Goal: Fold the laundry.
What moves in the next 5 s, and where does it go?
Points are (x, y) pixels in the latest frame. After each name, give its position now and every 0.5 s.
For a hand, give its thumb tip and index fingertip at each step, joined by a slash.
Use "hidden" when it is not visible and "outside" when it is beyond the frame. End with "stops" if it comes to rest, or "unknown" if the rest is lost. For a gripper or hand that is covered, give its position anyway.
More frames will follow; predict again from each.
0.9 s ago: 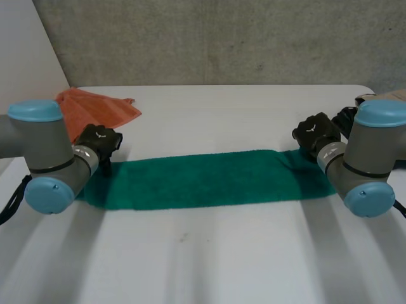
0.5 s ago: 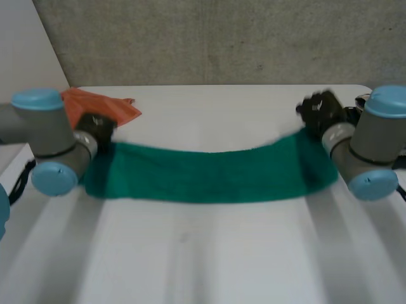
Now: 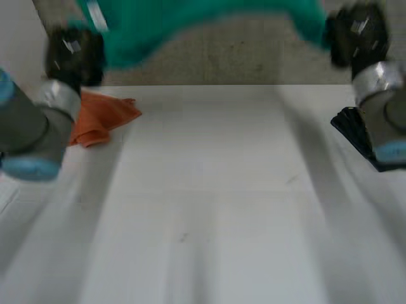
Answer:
green towel: (190, 9) (223, 181) (216, 189) (216, 186) (218, 175) (214, 160) (199, 139) (209, 142) (215, 150) (218, 155) (228, 179)
left black robot hand: (93, 71)/(100, 58) (105, 188)/(118, 165) (96, 195)/(116, 147) (105, 195)/(115, 167) (107, 152)/(117, 130) (105, 113)/(116, 96) (96, 102)/(106, 85) (105, 153)/(113, 139) (98, 160)/(109, 146) (94, 165)/(106, 149) (84, 212)/(98, 193)
right black robot hand: (338, 56)/(329, 37) (340, 188)/(324, 167) (352, 196)/(326, 154) (328, 191)/(304, 150) (304, 163)/(277, 119) (284, 134)/(257, 93) (278, 117)/(267, 101) (288, 159)/(276, 141) (312, 179)/(292, 139) (329, 174)/(307, 145) (382, 204)/(360, 189)

